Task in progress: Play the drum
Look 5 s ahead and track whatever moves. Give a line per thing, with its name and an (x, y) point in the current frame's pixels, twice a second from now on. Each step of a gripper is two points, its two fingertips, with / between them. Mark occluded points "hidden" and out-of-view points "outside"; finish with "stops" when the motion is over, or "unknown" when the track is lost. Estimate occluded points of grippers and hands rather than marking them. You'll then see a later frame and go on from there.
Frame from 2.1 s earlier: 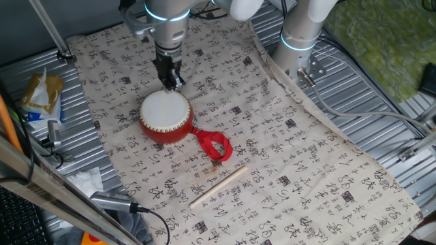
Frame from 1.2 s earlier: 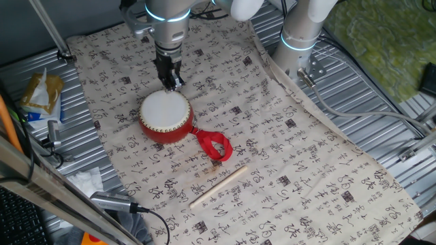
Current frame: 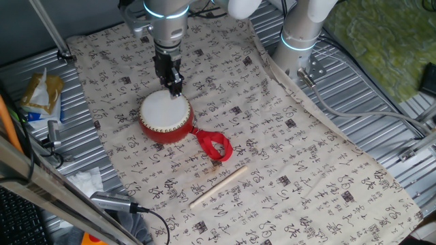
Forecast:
gripper: (172, 97)/(165, 88) (172, 97)/(164, 87) (168, 93)/(168, 92) (168, 92)/(168, 92) (168, 93)/(168, 93) (168, 93)/(168, 93) (168, 92)/(168, 92) (168, 93)/(168, 93) (168, 93)/(168, 93) (169, 100)/(169, 100) (182, 117)/(182, 117)

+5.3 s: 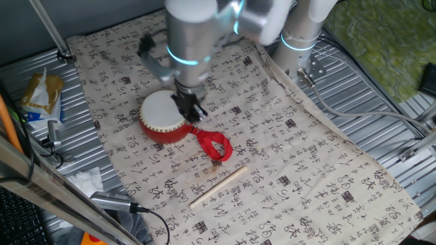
gripper: (191, 126)/(191, 126) (203, 141)/(203, 141) (211, 152)/(211, 152) (211, 152)/(211, 152) (211, 152)/(211, 152) (211, 152)/(211, 152) (210, 153)/(210, 153) (211, 153)/(211, 153) (215, 156)/(215, 156) (227, 171)/(227, 171) (233, 181)/(233, 181)

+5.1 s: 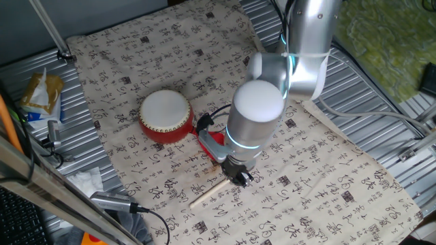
gripper: (233, 181)/(233, 181) (236, 185)/(228, 177) (235, 186)/(227, 177) (231, 183)/(227, 179) (229, 180)/(225, 176) (228, 179)/(224, 175) (228, 180)/(224, 176) (232, 182)/(228, 178) stops

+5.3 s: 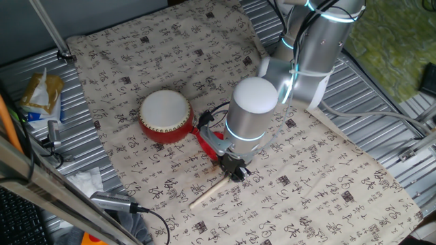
wooden drumstick: (217, 187) (217, 186) (217, 186) (216, 182) (213, 164) (212, 153) (213, 146) stops
gripper: (232, 180)/(229, 177) (232, 182)/(228, 178) (231, 179)/(229, 177) (230, 172)/(228, 169) (224, 154)/(221, 151) (225, 141)/(221, 139) (226, 135)/(223, 132) stops

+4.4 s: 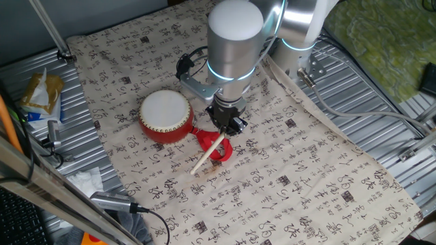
wooden drumstick: (213, 146) (213, 146) (212, 145) (211, 144) (211, 144) (210, 143) (205, 135) (202, 125) (197, 110) (194, 102) (187, 95)
gripper: (227, 135)/(224, 133) (227, 135)/(224, 133) (226, 135)/(223, 133) (225, 136)/(223, 134) (225, 136)/(223, 134) (225, 136)/(222, 133) (221, 129)/(218, 126) (214, 116)/(211, 114) (209, 101)/(206, 99) (205, 94)/(203, 92) (198, 88)/(195, 86)

